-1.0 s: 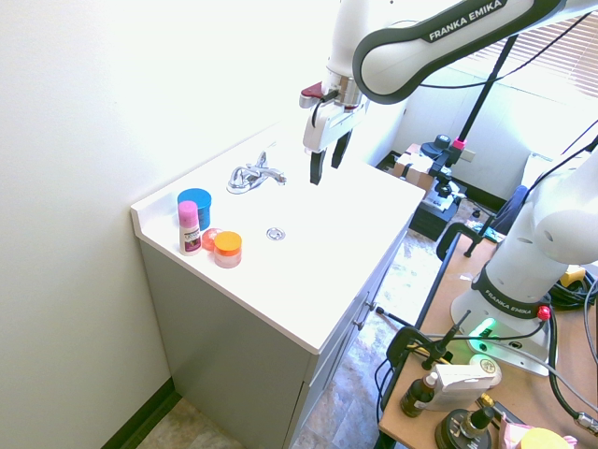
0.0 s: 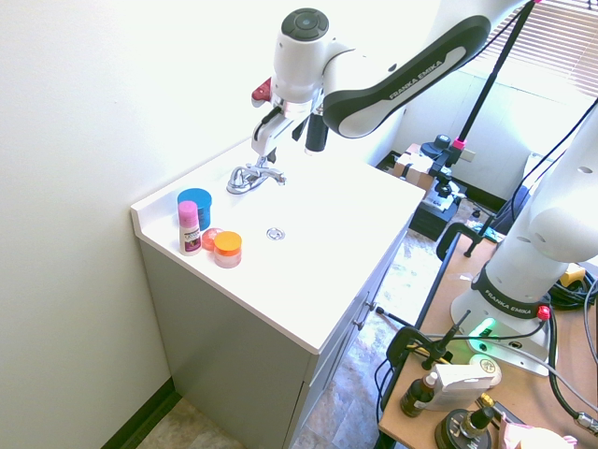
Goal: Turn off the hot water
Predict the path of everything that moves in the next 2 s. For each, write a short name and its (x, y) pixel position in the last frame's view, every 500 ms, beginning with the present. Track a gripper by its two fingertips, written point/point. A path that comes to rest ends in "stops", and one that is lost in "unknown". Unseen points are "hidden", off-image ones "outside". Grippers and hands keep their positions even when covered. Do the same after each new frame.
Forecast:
white robot gripper with black fingers: (272, 162)/(295, 140) (258, 176)/(281, 153) (253, 182)/(277, 158) (248, 182)/(272, 158) (235, 179)/(259, 155)

